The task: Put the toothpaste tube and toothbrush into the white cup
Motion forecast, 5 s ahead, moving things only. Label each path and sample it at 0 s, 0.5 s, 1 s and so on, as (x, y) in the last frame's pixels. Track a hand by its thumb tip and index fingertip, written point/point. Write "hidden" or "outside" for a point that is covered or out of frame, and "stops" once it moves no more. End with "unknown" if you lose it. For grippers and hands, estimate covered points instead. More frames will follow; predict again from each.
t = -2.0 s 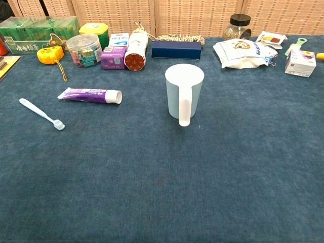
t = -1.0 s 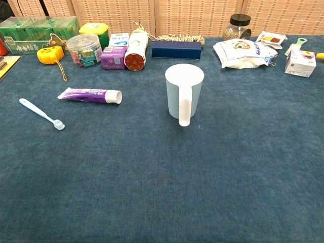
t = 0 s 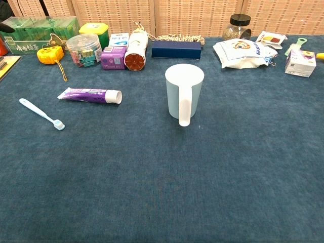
purple toothpaste tube: (91, 96) (91, 96) (91, 96) (91, 96) (90, 96) (84, 97) (81, 86) (87, 75) (89, 43) (111, 9) (156, 15)
five-fingered robot hand: (0, 84)/(14, 31) (44, 97)/(66, 49) (78, 100)/(97, 64) (96, 107)/(112, 80) (104, 103)/(113, 89) (99, 104)/(105, 91) (91, 88)/(95, 74) (93, 75)/(96, 59) (94, 41)/(97, 25) (114, 7)/(117, 4) (160, 0)/(162, 0)

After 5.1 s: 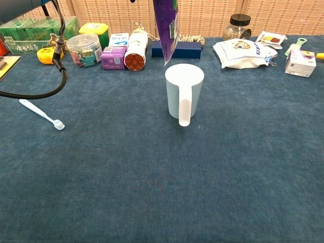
purple toothpaste tube: (166, 18) (171, 27) (179, 40) (183, 57) (183, 69) (181, 71) (176, 68) stops
five-fingered robot hand: (170, 0)/(172, 0) (177, 12)/(176, 2) (186, 29)/(182, 15) (189, 51)/(186, 32) (189, 66)/(185, 44) (186, 69)/(187, 40) (170, 57)/(181, 23) (126, 46)/(142, 4) (62, 65)/(88, 26) (35, 98)/(60, 75) (31, 110)/(49, 101)

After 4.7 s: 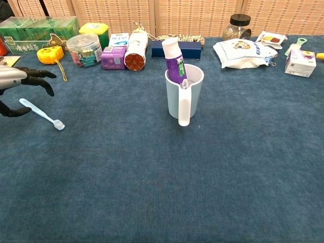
light blue toothbrush: (42, 114) (42, 114) (42, 114) (42, 114) (42, 114) (42, 114) (42, 114) (41, 108) (47, 92) (67, 67) (99, 43)
five-fingered robot hand: (31, 109)/(53, 96) (31, 111)/(47, 104) (32, 115)/(47, 104) (34, 116)/(48, 105) (36, 117)/(46, 109) (38, 117)/(45, 110) (40, 117)/(45, 112) (40, 111)/(44, 107) (45, 95)/(49, 90) (66, 75)/(70, 71) (99, 50)/(104, 47)

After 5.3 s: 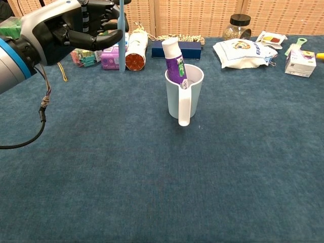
light blue toothbrush: (121, 28) (161, 20) (186, 28) (193, 27) (207, 18) (209, 29) (204, 45) (199, 68) stops
five-fingered robot hand: (122, 33)/(127, 30) (163, 21)/(167, 19) (187, 33)/(191, 31) (193, 33)/(197, 31) (209, 20)/(213, 19) (209, 34)/(213, 33) (205, 39)/(210, 36) (203, 39)/(213, 32) (202, 29)/(214, 21) (177, 9)/(188, 4) (82, 8)/(91, 0)

